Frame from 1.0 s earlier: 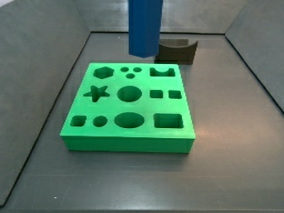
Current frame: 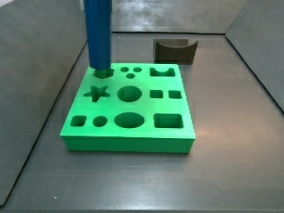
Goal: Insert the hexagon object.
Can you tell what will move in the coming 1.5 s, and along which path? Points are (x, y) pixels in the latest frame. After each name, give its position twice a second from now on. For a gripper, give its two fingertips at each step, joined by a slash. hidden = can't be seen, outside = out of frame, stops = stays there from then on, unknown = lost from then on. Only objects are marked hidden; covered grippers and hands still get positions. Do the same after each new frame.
blue hexagonal peg: (99, 31) (99, 40) (106, 48) (101, 59)
green shape sorter block: (130, 105) (130, 105) (134, 108) (134, 112)
robot gripper: (83, 11)/(113, 12) (84, 22)/(112, 26) (91, 33)/(119, 37) (85, 41)/(113, 48)

